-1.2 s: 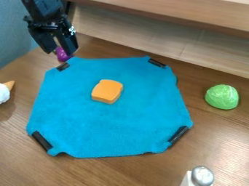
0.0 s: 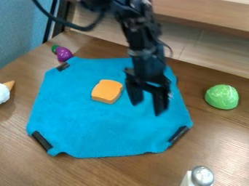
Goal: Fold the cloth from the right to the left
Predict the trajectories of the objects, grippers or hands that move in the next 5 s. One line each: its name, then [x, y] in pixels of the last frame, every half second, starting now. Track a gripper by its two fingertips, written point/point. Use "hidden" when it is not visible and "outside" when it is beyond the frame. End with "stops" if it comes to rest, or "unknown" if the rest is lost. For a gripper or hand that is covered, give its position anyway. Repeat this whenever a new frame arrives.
blue cloth: [109, 108] [109, 108] [109, 108] [110, 108] [110, 109] [103, 105] [92, 96] [85, 92] [79, 94] [76, 95] [77, 95]
black robot gripper: [137, 103]/[160, 113] [161, 123]/[187, 140] [168, 132]/[190, 147] [171, 135]/[181, 141] [172, 131]/[177, 135] [145, 105]/[150, 107] [100, 70]/[106, 71] [75, 63]/[80, 63] [62, 67]/[67, 67] [60, 75]/[66, 76] [64, 76]/[77, 78]

